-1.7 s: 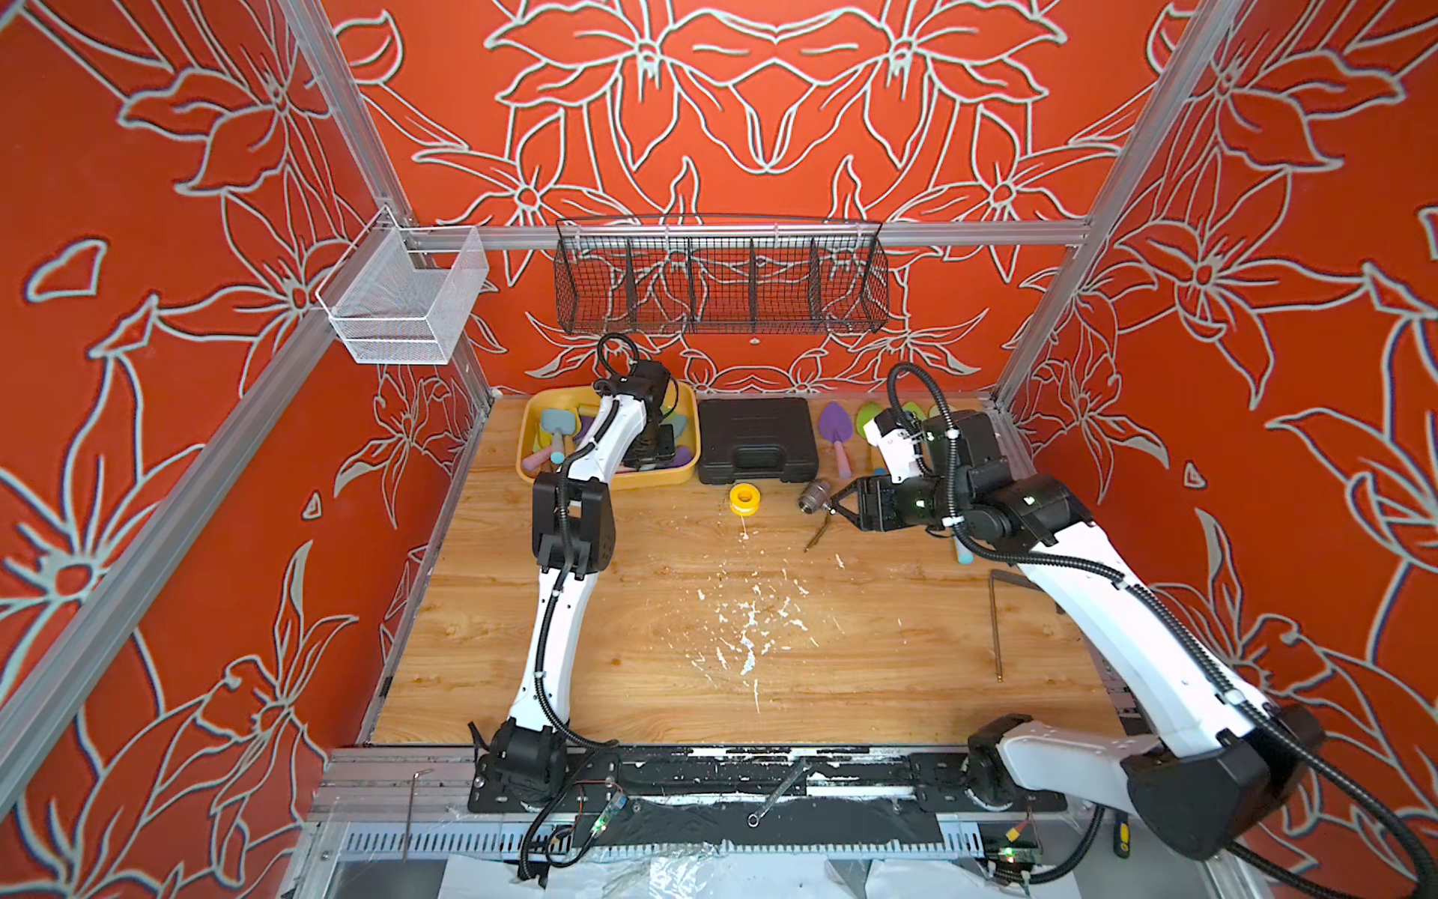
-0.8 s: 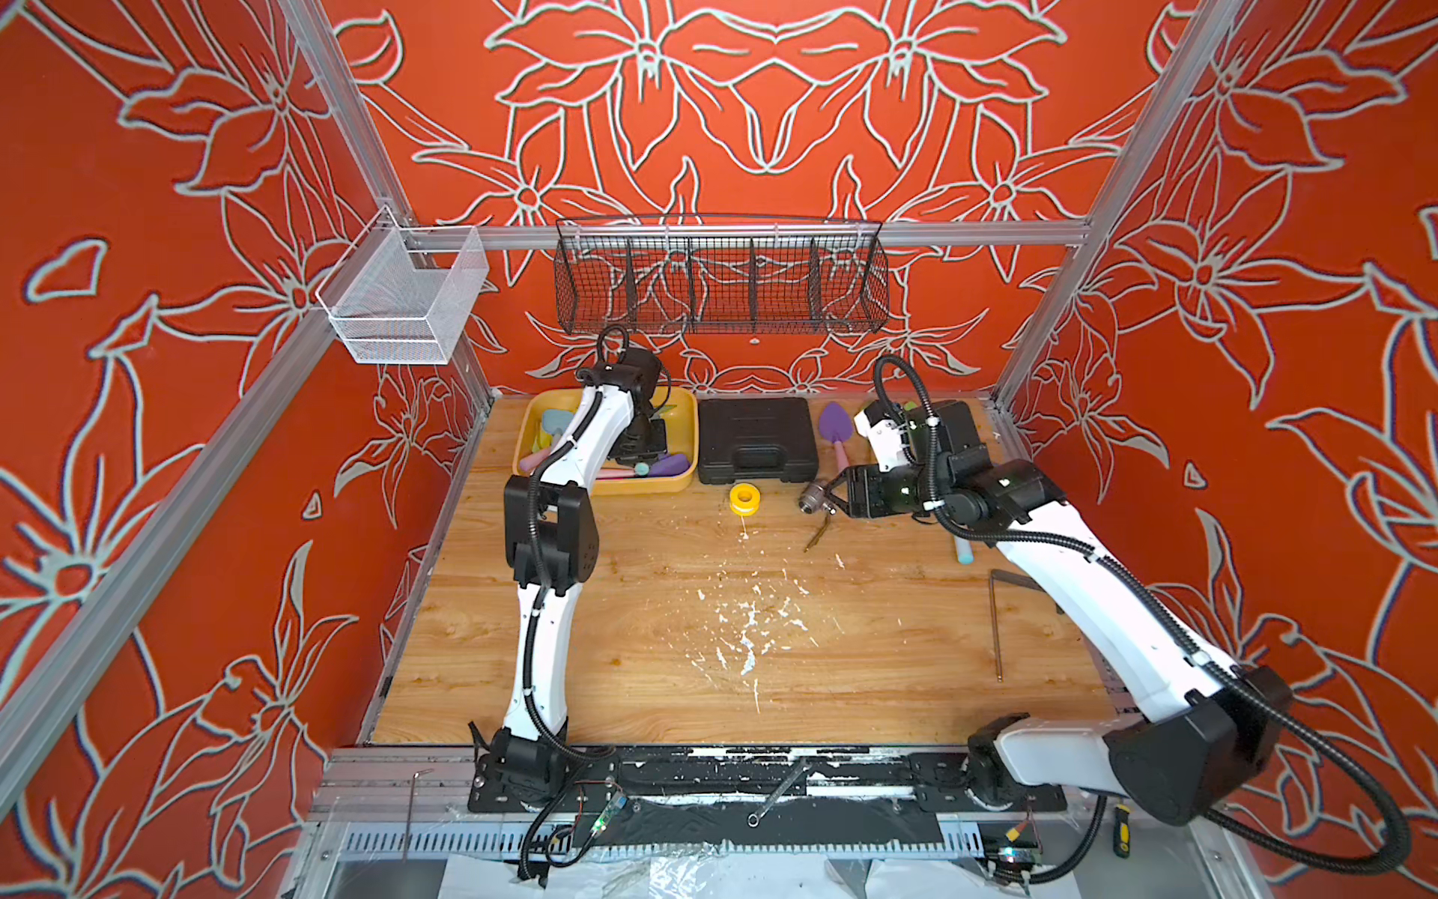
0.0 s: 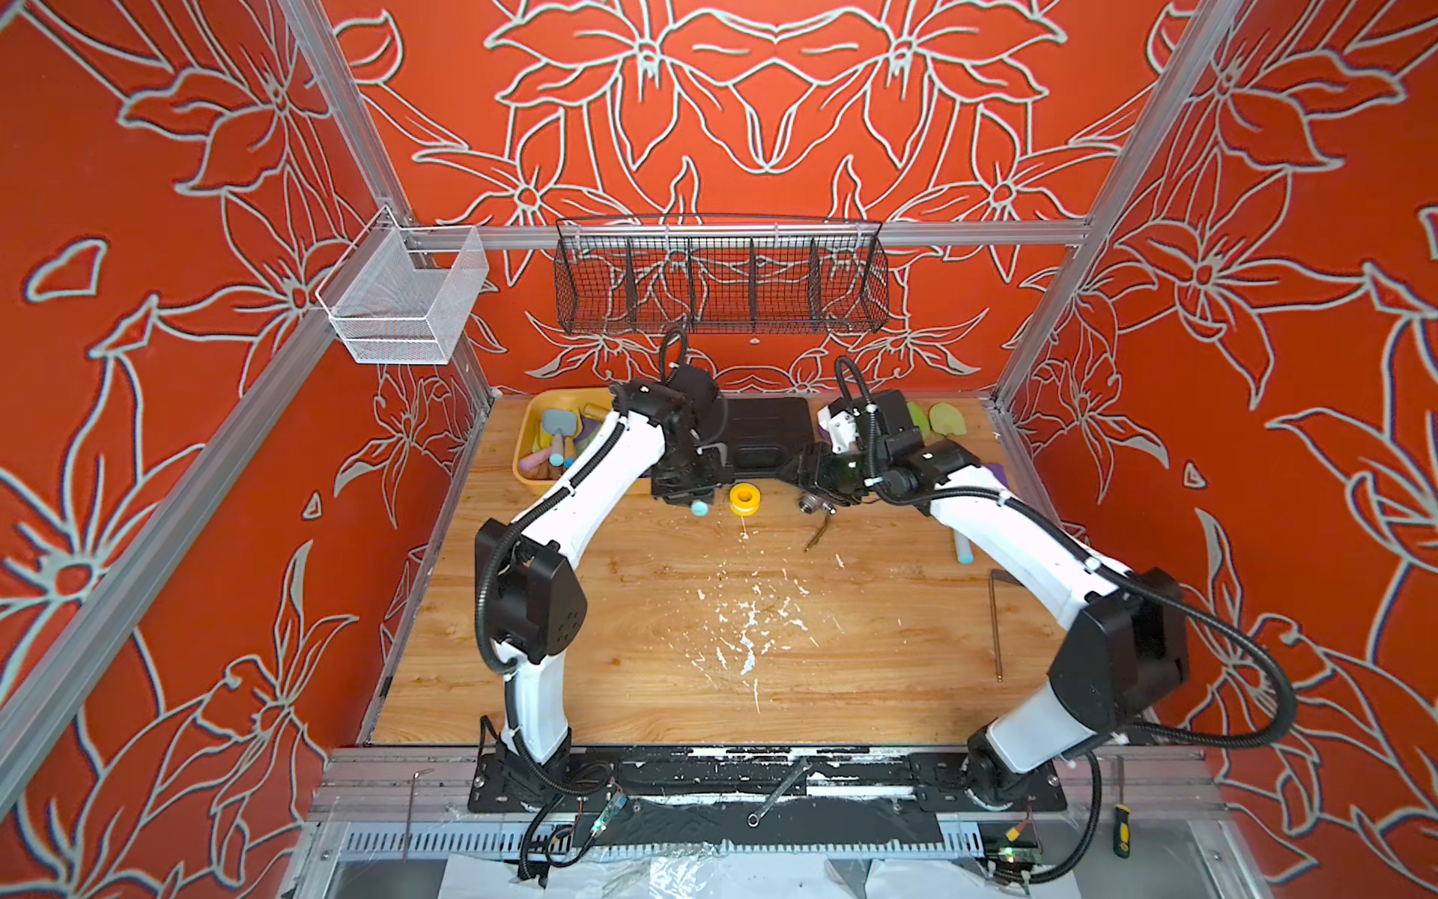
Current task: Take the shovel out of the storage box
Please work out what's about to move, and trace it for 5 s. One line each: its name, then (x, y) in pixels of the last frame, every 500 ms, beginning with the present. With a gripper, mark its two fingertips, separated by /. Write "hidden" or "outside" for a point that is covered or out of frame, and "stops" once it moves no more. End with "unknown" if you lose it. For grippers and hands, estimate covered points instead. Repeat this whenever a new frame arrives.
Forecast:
light blue shovel: (703, 479) (727, 487) (750, 494) (806, 494) (861, 494) (895, 520) (906, 531) (910, 529) (910, 526) stops
left gripper: (688, 499)/(710, 497) (712, 506)/(734, 503) (737, 512)/(757, 510) (742, 497)/(753, 485) (747, 482)/(749, 459) (710, 473)/(707, 431) (692, 472)/(688, 425) stops
right gripper: (784, 465)/(786, 490) (771, 472)/(774, 494) (757, 479)/(762, 499) (807, 485)/(812, 502) (857, 491)/(862, 505) (891, 516)/(897, 529) (902, 529)/(910, 539) (903, 527)/(916, 534) (901, 544)/(921, 546) (904, 541)/(929, 545) (893, 516)/(905, 532)

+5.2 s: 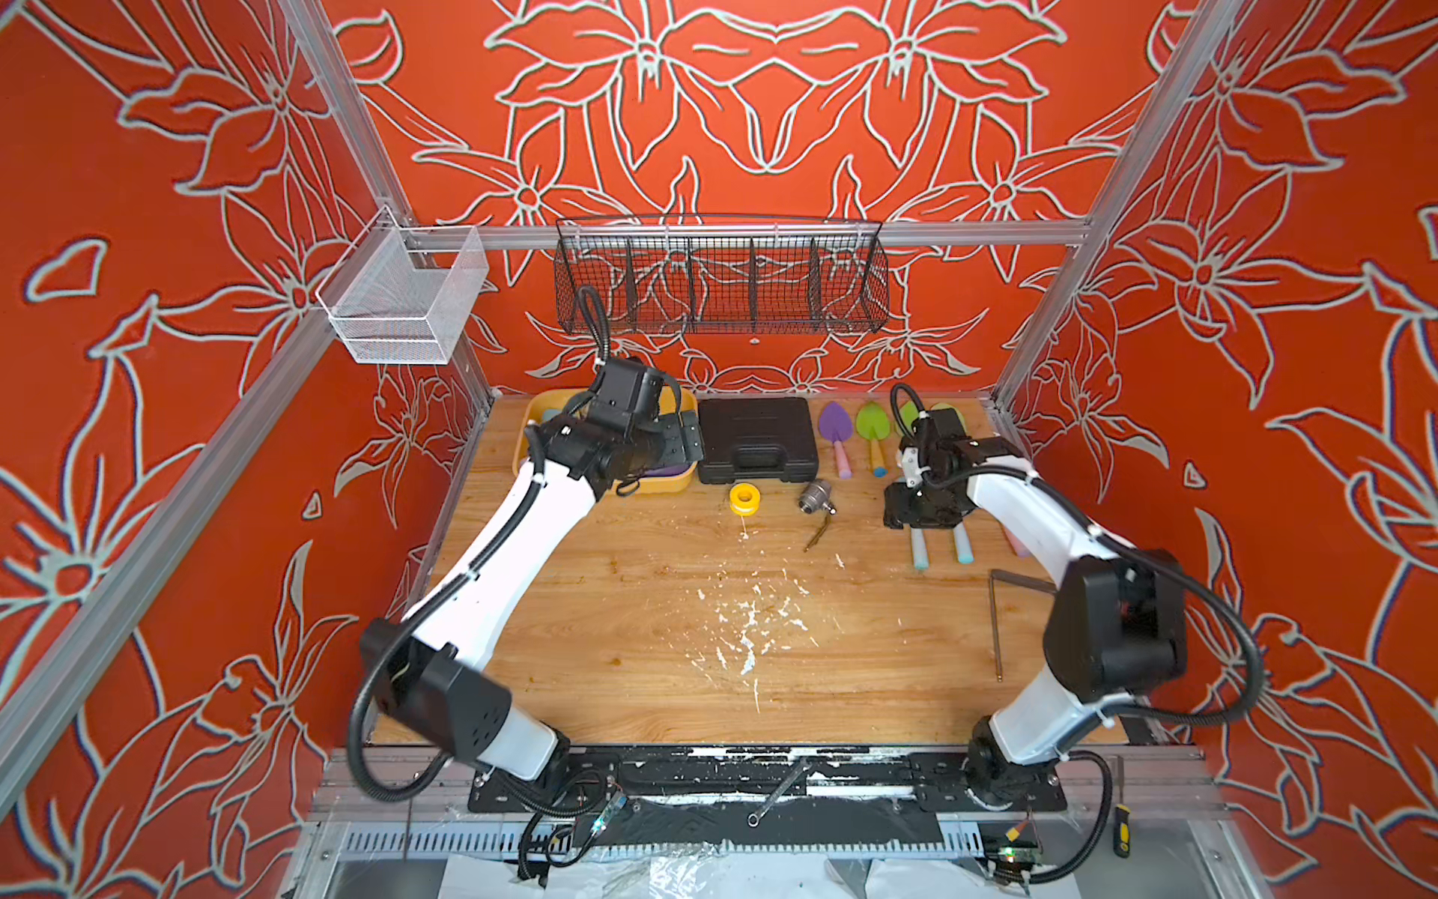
left gripper: (692, 461)/(692, 427) (652, 447)/(679, 441) (650, 458)/(675, 454) (648, 468)/(670, 465) (640, 469)/(661, 465) (633, 468)/(653, 463) (631, 460)/(650, 456) (626, 459)/(644, 454) (623, 462)/(641, 456) (619, 468)/(637, 462) (617, 473)/(635, 469)
right gripper: (885, 501)/(888, 524) (860, 485)/(863, 510) (851, 487)/(854, 510) (842, 488)/(846, 510) (837, 488)/(842, 510) (834, 489)/(838, 512) (834, 495)/(839, 517) (833, 496)/(838, 519) (817, 495)/(823, 519) stops

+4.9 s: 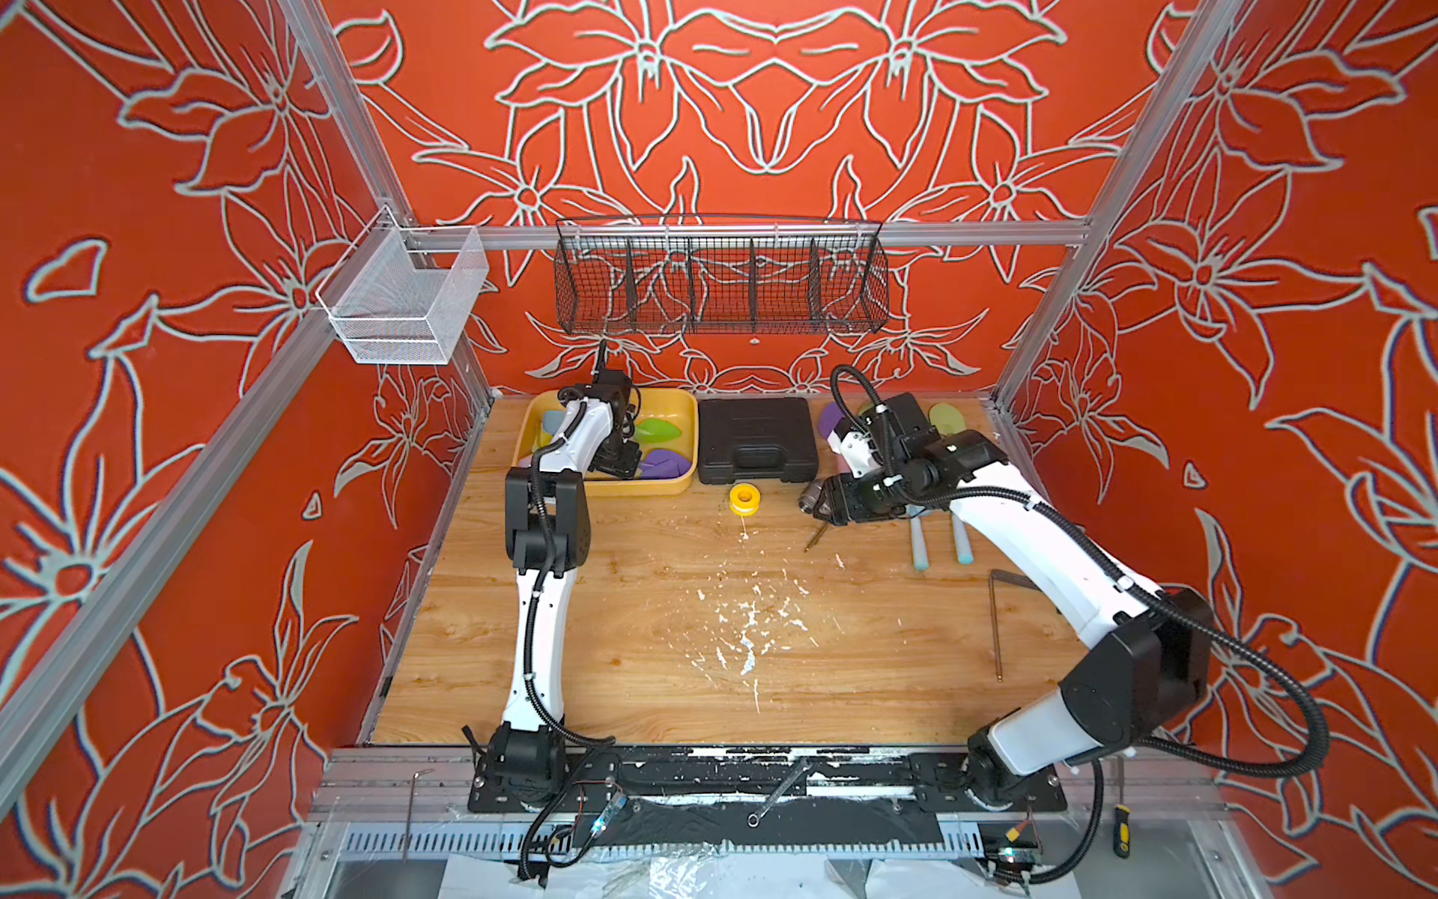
pointed purple shovel with pink handle: (643, 463) (643, 463) (643, 463) (643, 463) (640, 464) (637, 464) (631, 454) (624, 432) (640, 425) (681, 437) (708, 446)
left gripper: (616, 474)/(634, 470) (621, 469)/(639, 464) (615, 466)/(635, 452) (610, 465)/(630, 446) (608, 465)/(626, 449) (605, 463)/(621, 452) (598, 452)/(611, 441) (592, 435)/(603, 422) (606, 432)/(614, 420) (649, 444)/(652, 431) (677, 453)/(677, 439)
right gripper: (811, 494)/(818, 519) (813, 496)/(820, 521) (812, 498)/(818, 523) (815, 504)/(821, 529) (816, 507)/(822, 532) (816, 507)/(822, 532) (814, 504)/(821, 530) (801, 491)/(807, 517) (775, 458)/(777, 480) (751, 454)/(752, 476) (735, 452)/(738, 474)

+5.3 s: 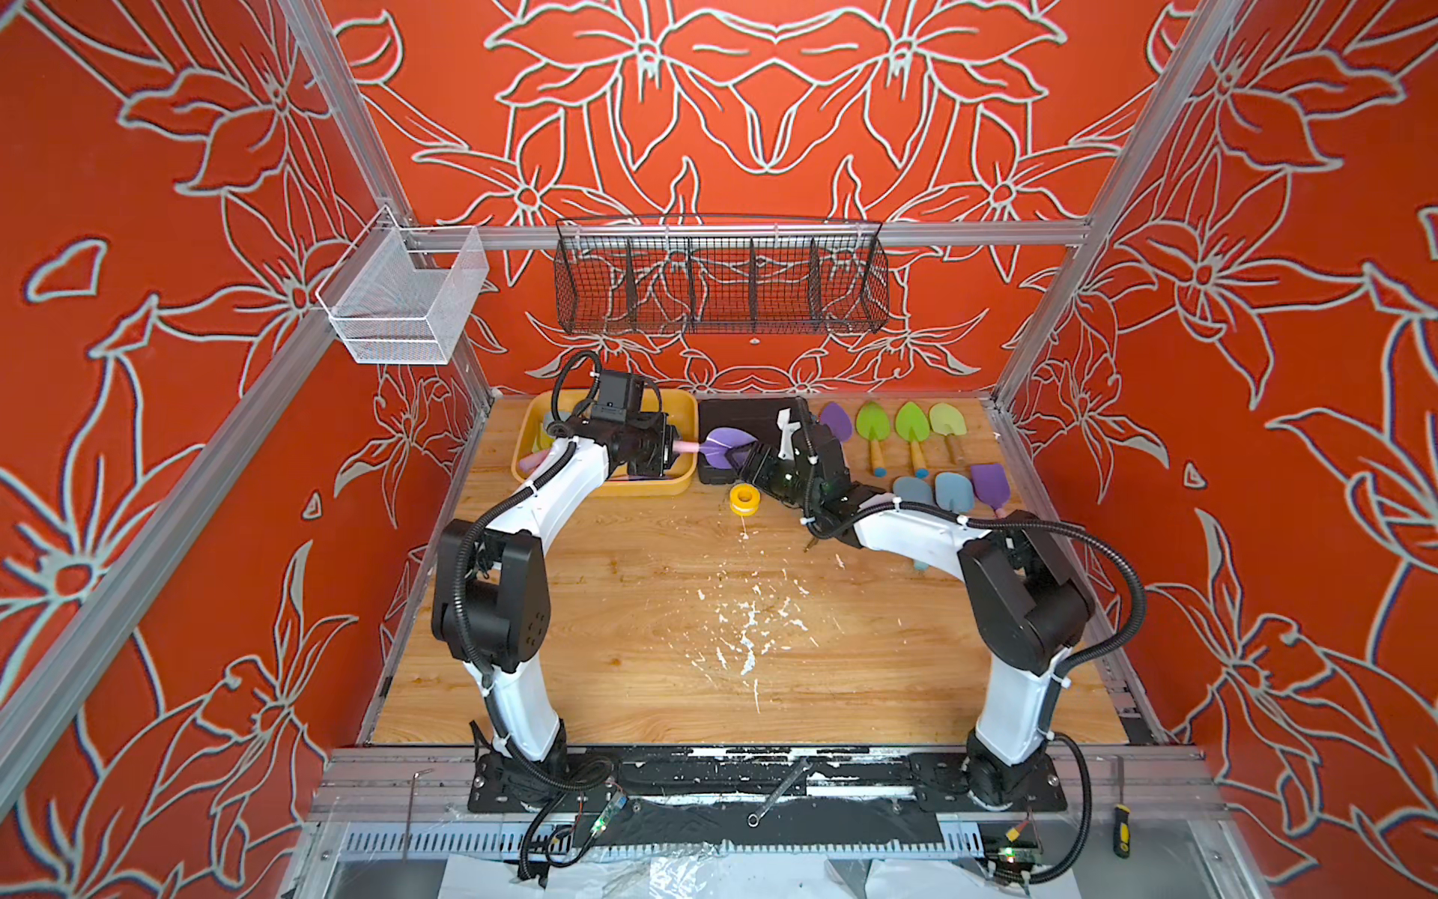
pointed purple shovel with pink handle: (712, 447) (721, 447) (725, 447) (744, 465) (775, 498) (793, 520) (789, 521) (788, 521) (788, 521) (810, 521) (867, 526)
left gripper: (681, 454)/(681, 441) (685, 454)/(685, 441) (685, 467)/(685, 441) (680, 484)/(691, 449) (721, 512)/(734, 485) (752, 545)/(768, 525) (750, 565)/(769, 546) (748, 565)/(766, 547) (752, 565)/(770, 549) (785, 558)/(804, 552) (852, 551)/(874, 548)
right gripper: (733, 452)/(739, 474) (735, 449)/(739, 472) (738, 449)/(745, 466) (764, 458)/(768, 472) (796, 485)/(797, 499) (813, 504)/(813, 518) (808, 506)/(808, 519) (806, 506)/(806, 519) (815, 498)/(816, 514) (865, 466)/(869, 491) (899, 461)/(901, 488)

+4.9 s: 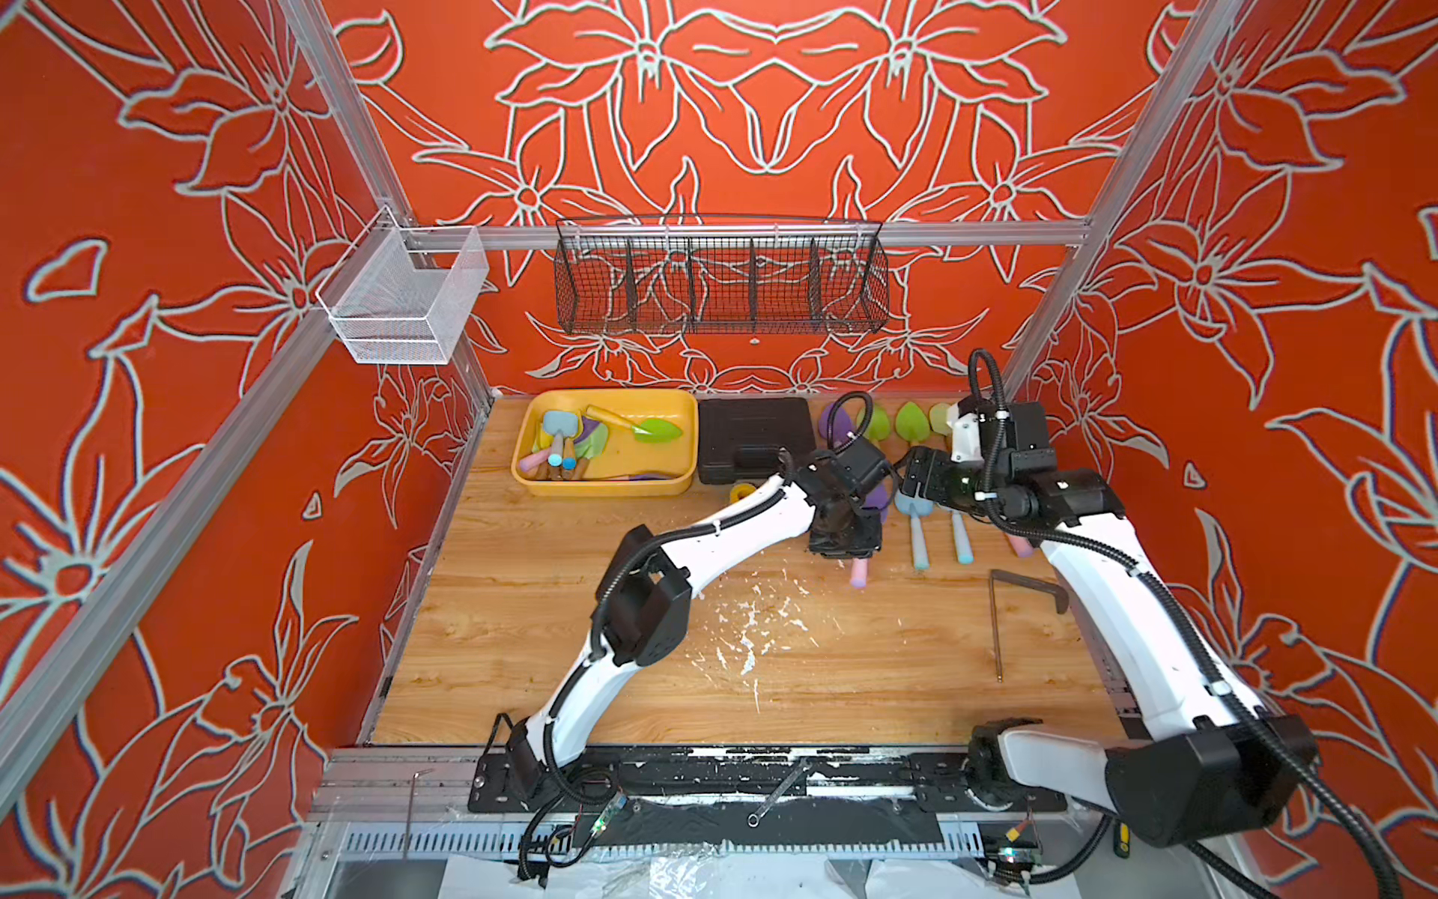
left gripper: (852, 551)/(874, 548) (854, 551)/(876, 546) (853, 549)/(883, 542) (834, 524)/(862, 511) (738, 431)/(741, 406) (643, 448)/(665, 443) (644, 461)/(664, 457) (643, 472)/(661, 467) (632, 471)/(650, 466) stops
right gripper: (899, 461)/(901, 488) (899, 461)/(901, 488) (896, 463)/(898, 490) (886, 469)/(889, 496) (844, 483)/(848, 512) (804, 484)/(806, 511) stops

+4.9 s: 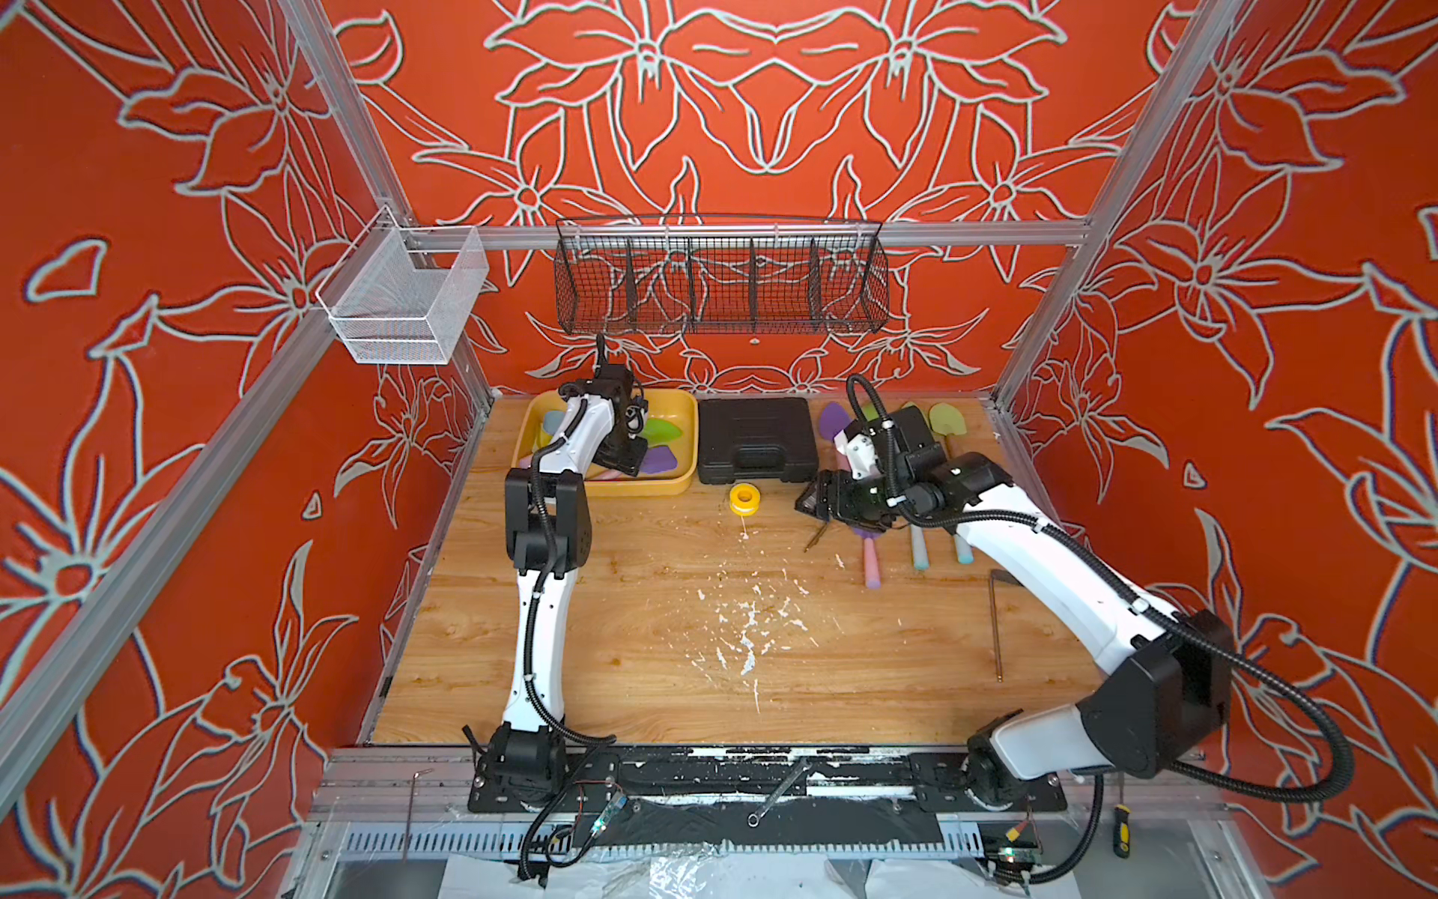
square purple shovel with pink handle: (634, 463) (631, 461) (636, 461) (629, 461) (640, 446) (688, 441) (730, 444) (736, 441) (757, 455) (832, 525) (840, 587)
green shovel with yellow handle: (638, 425) (638, 425) (643, 425) (643, 427) (645, 449) (649, 452) hidden hidden hidden hidden hidden
left gripper: (622, 472)/(640, 465) (622, 472)/(640, 461) (627, 472)/(645, 463) (620, 463)/(638, 458) (633, 450)/(648, 442) (682, 449)/(689, 434) (724, 455)/(728, 437) (729, 452)/(734, 434) (728, 464)/(731, 427) (710, 446)/(707, 407) (704, 449)/(701, 413)
right gripper: (800, 490)/(800, 515) (800, 490)/(800, 515) (800, 488)/(800, 512) (800, 490)/(802, 515) (791, 485)/(792, 510) (760, 482)/(763, 506) (735, 483)/(738, 504) (737, 481)/(739, 500) (757, 494)/(761, 510) (832, 570)/(843, 572) (837, 621)/(852, 619)

